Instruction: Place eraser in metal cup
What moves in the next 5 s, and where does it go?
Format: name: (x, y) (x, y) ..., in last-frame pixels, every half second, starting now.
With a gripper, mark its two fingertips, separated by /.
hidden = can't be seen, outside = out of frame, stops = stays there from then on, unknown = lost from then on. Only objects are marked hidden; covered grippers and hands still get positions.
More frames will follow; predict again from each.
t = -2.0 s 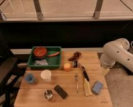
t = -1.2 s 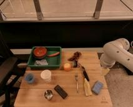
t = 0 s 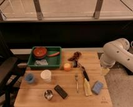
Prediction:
robot's right gripper: (101, 76)/(98, 64) (99, 76)/(96, 64) (86, 77)/(84, 66) (77, 80)/(77, 69) (76, 82)/(76, 70) (66, 92)/(65, 80) (61, 98)/(60, 85) (58, 98)/(58, 85) (58, 94)/(58, 89) (60, 92)/(60, 89) (61, 96)/(61, 84)

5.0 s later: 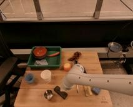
black eraser: (61, 92) (61, 92) (61, 92) (60, 93) (61, 90) (60, 85) (53, 93) (50, 95) (47, 95) (48, 93) (49, 91)
robot's right gripper: (61, 96)/(61, 84) (61, 100)/(61, 84) (61, 101)/(60, 86) (60, 100)/(60, 90) (61, 92)/(61, 90) (60, 87)/(60, 86) (55, 94)/(54, 93) (51, 97)/(51, 96) (48, 99)/(46, 94) (50, 100)/(47, 87) (51, 100)/(48, 87)

